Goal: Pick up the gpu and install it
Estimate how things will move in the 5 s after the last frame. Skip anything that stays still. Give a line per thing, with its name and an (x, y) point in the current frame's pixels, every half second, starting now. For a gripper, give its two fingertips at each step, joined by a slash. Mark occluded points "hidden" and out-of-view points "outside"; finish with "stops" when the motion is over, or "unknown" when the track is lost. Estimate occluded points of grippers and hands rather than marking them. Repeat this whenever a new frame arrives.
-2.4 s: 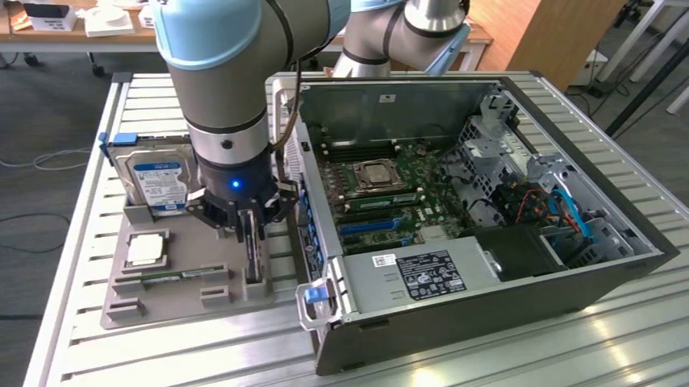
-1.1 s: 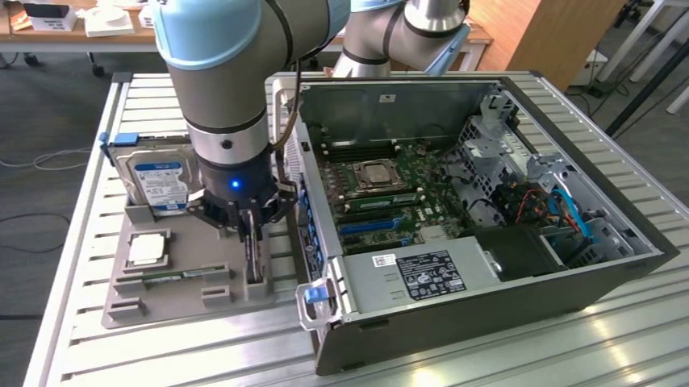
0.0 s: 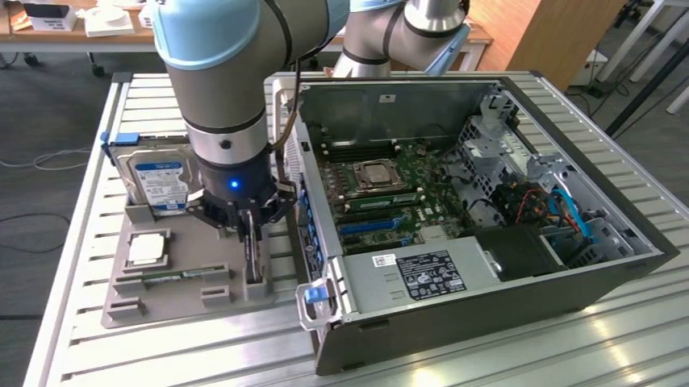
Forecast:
graphics card: (252, 244) (251, 243) (251, 240) (251, 236) (250, 228) (249, 221) (249, 213) (248, 206) (247, 194) (246, 182) (245, 169)
black two-finger gripper: (242, 242)/(258, 240) (242, 241)/(258, 239) (242, 238)/(258, 236) (242, 234)/(258, 232) (241, 227)/(258, 224) (240, 219)/(257, 217) (239, 212)/(257, 210) (238, 205)/(256, 202) (237, 194)/(256, 192) (236, 182)/(256, 180) (235, 170)/(255, 168)

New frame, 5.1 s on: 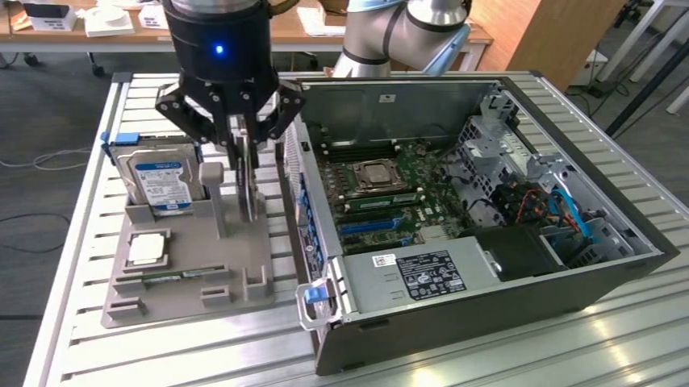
graphics card: (244, 167) (244, 154) (243, 141) (242, 129) (241, 122) (241, 120) (248, 119) (260, 119) (273, 118) (286, 117) (302, 117)
black two-finger gripper: (235, 168)/(255, 166) (233, 155)/(254, 153) (231, 143)/(253, 141) (229, 132)/(252, 130) (228, 125)/(252, 123) (228, 124)/(252, 122) (235, 123)/(259, 121) (246, 122)/(270, 120) (259, 121)/(282, 119) (272, 121)/(295, 119) (288, 120)/(311, 118)

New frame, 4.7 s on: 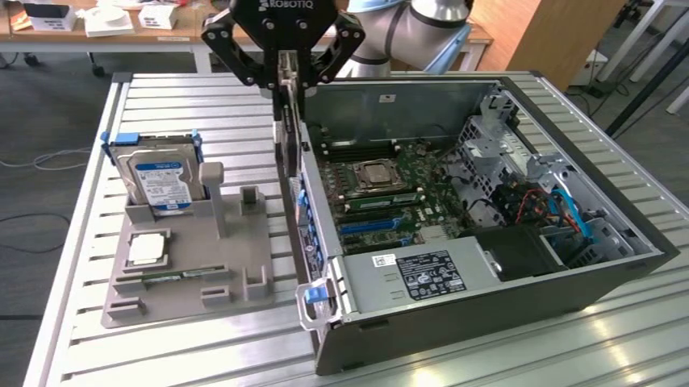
graphics card: (292, 117) (309, 117) (326, 117) (343, 117) (360, 117) (376, 117) (391, 117) (407, 117) (421, 117) (431, 116) (441, 115)
black two-finger gripper: (278, 120)/(300, 118) (295, 120)/(318, 117) (313, 119)/(335, 117) (330, 118)/(352, 116) (347, 117)/(369, 115) (363, 117)/(384, 115) (378, 116)/(398, 114) (393, 115)/(413, 113) (407, 115)/(426, 113) (418, 115)/(436, 113) (428, 115)/(447, 113)

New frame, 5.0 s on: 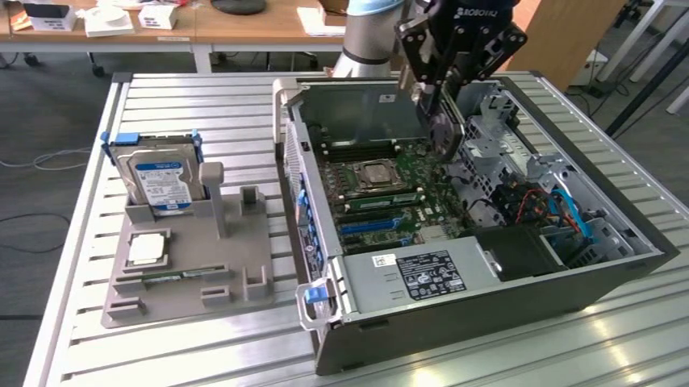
graphics card: (441, 115) (446, 115) (451, 114) (456, 114) stops
black two-finger gripper: (428, 115)/(447, 113) (434, 115)/(452, 113) (439, 114)/(456, 112) (444, 114)/(461, 112) stops

